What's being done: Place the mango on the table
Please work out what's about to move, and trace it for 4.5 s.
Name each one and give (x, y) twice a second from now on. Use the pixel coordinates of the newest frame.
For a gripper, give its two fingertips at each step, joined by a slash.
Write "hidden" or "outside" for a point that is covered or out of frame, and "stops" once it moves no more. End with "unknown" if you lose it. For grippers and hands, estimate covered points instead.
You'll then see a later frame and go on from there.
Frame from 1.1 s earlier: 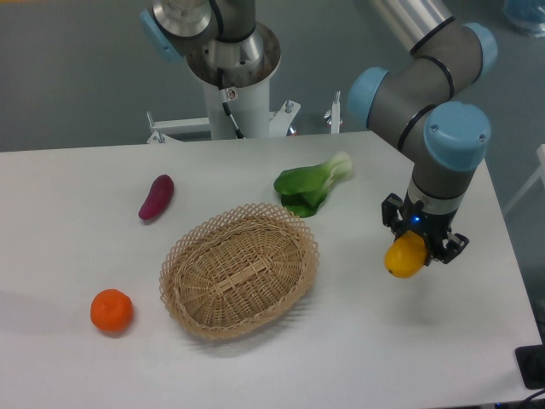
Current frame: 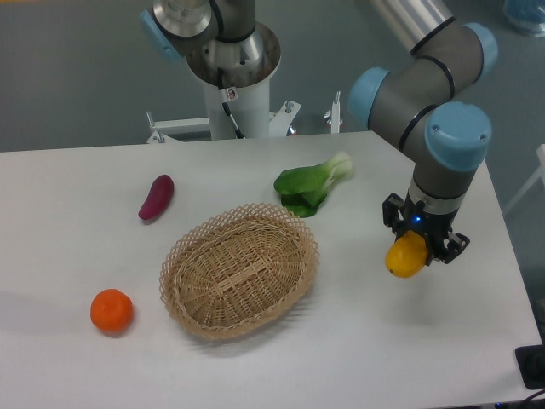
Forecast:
yellow mango: (407, 254) (408, 245) (410, 236) (399, 220) (387, 209) stops
gripper: (423, 258)/(403, 245) (432, 254)/(412, 242) (424, 241)/(407, 228) (415, 226)/(400, 213) (402, 215)/(388, 200) (397, 217)/(378, 197) (406, 220)/(377, 191) (421, 222)/(388, 194) (425, 226)/(389, 197) (438, 242)/(398, 213)

